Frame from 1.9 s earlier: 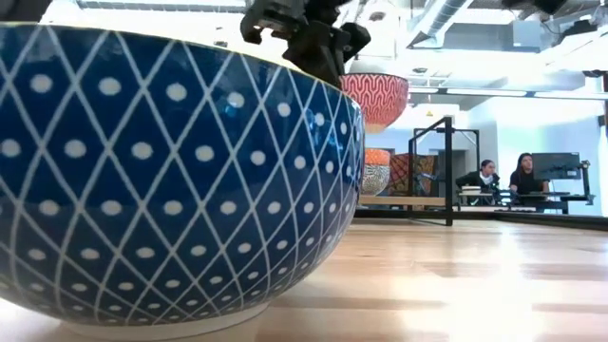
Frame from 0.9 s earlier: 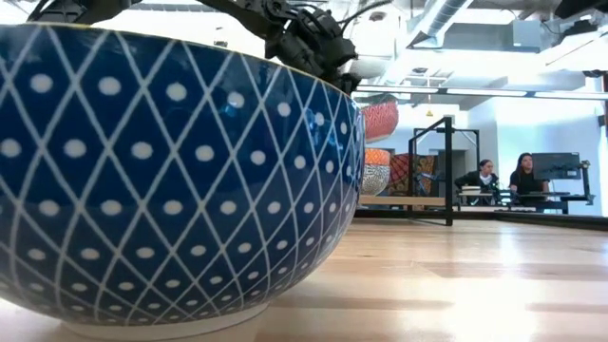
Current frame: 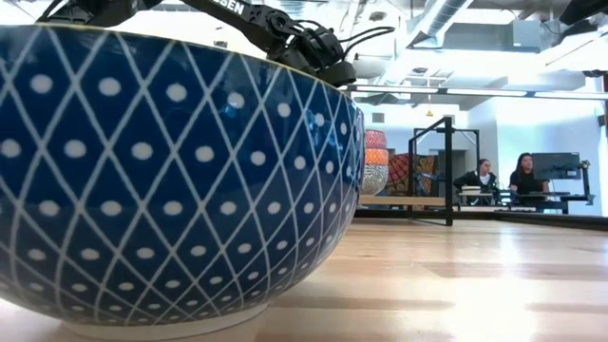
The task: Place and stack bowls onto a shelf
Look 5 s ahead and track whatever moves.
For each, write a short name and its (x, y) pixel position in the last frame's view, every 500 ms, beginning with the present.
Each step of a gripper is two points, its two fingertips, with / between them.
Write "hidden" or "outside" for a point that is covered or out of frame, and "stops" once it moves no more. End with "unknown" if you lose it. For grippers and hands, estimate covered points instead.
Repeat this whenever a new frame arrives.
blue dotted bowl: (157, 177) (157, 177) (157, 177) (157, 177) (155, 177) (138, 177) (102, 177) (102, 177) (102, 177) (99, 177) (107, 166)
robot's left gripper: (351, 140)/(351, 141) (352, 143)/(348, 145) (347, 71)/(339, 70) outside outside outside outside outside outside outside outside
robot's right gripper: outside/(562, 19) outside/(566, 19) (524, 69)/(522, 80) (445, 61)/(436, 81) (426, 40)/(374, 59) (435, 195)/(375, 182) (387, 117)/(331, 102) (352, 113)/(299, 101) (357, 108)/(299, 91) (346, 97)/(287, 79) (346, 190)/(285, 169)

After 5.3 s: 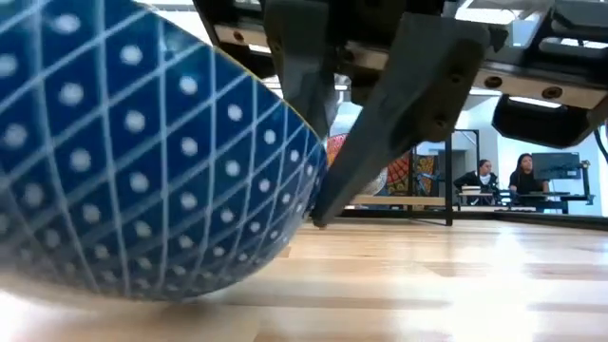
blue dotted bowl: (125, 147) (241, 165) (374, 155) (408, 108) (439, 87) (482, 93) (506, 82) (502, 95) (525, 135) (548, 176) (566, 208)
robot's left gripper: outside outside outside outside (339, 45)/(311, 47) (394, 95)/(366, 106) (383, 86)/(374, 90) (378, 89)/(378, 89) (363, 145)/(363, 145) (374, 136)/(374, 136) (349, 168)/(348, 168)
robot's right gripper: (333, 196)/(284, 179) (328, 196)/(313, 191) (489, 156)/(473, 154) (540, 92)/(521, 91) (561, 95)/(541, 94) outside outside outside outside outside (570, 155)/(524, 147)

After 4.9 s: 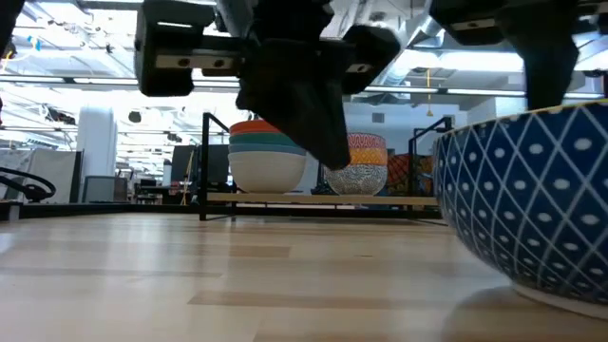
blue dotted bowl: (566, 208) (563, 208) (562, 208) (467, 132) (383, 98) (357, 121) (360, 141) stops
robot's left gripper: (349, 164)/(349, 164) (290, 188)/(290, 188) (227, 93)/(227, 93) (194, 82)/(194, 82) (201, 164)/(198, 166) (210, 190)/(209, 196) (209, 192)/(207, 198) (220, 175)/(220, 179) (253, 94)/(254, 89) outside (195, 33)/(195, 33)
robot's right gripper: (598, 156)/(540, 147) (532, 140)/(500, 136) (531, 194)/(503, 187) (471, 171)/(465, 171) (364, 85)/(365, 87) (372, 120)/(374, 121) (372, 141)/(376, 143) (363, 103)/(371, 108) (402, 22)/(401, 31) outside outside

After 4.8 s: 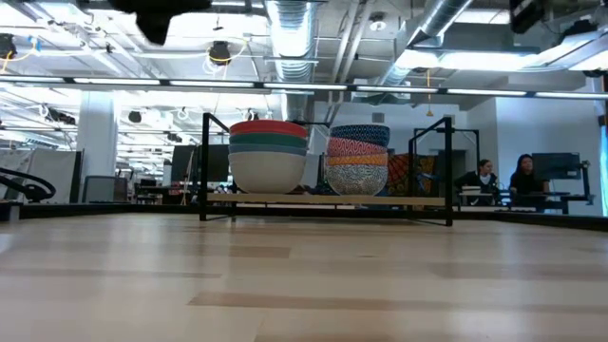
robot's left gripper: outside (183, 75)/(183, 75) (165, 77)/(165, 77) (150, 74)/(150, 74) (151, 76)/(151, 76) (149, 76)/(149, 76) (153, 102)/(153, 102) stops
robot's right gripper: outside (515, 9)/(512, 12) (529, 22)/(526, 25) (534, 23)/(531, 26) (498, 32)/(496, 35) (488, 75)/(486, 78) (487, 80)/(485, 82) stops

